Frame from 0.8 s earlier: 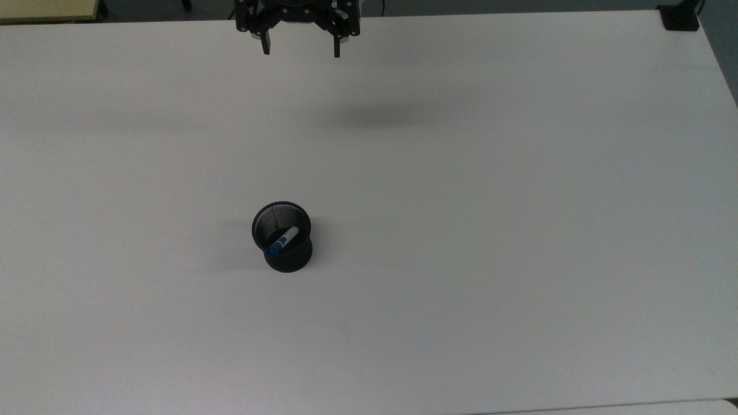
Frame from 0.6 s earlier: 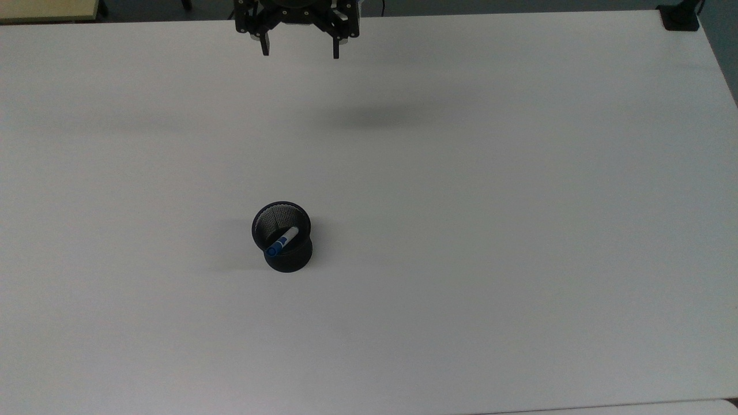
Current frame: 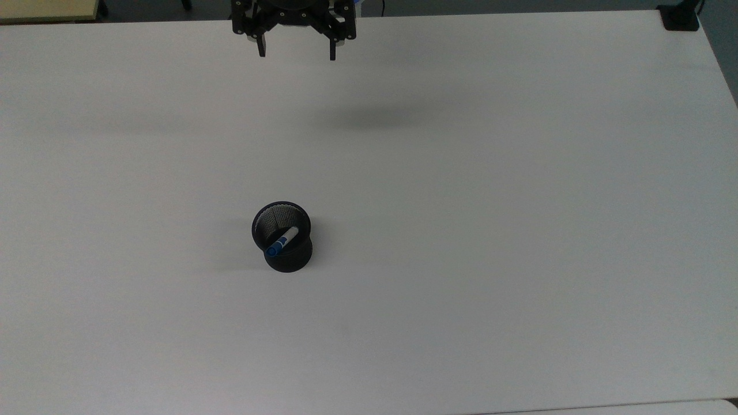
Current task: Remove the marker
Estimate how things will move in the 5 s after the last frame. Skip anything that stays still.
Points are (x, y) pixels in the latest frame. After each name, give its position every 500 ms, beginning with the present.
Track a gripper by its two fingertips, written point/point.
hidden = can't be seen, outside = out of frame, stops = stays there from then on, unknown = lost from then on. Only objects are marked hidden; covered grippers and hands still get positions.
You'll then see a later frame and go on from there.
blue and white marker: (283, 241) (283, 241) (283, 241) (282, 241) (280, 241) (276, 241) (245, 221) (293, 203) (355, 199) (386, 212) (381, 228)
gripper: (266, 53)/(330, 56) (251, 126)/(314, 130) (245, 205)/(305, 212) (242, 242)/(286, 248) (260, 261)/(279, 264) (263, 263)/(275, 265) (229, 245)/(243, 247) (281, 222)/(295, 224) (349, 223)/(362, 224) (379, 232)/(394, 233) (356, 217)/(411, 219)

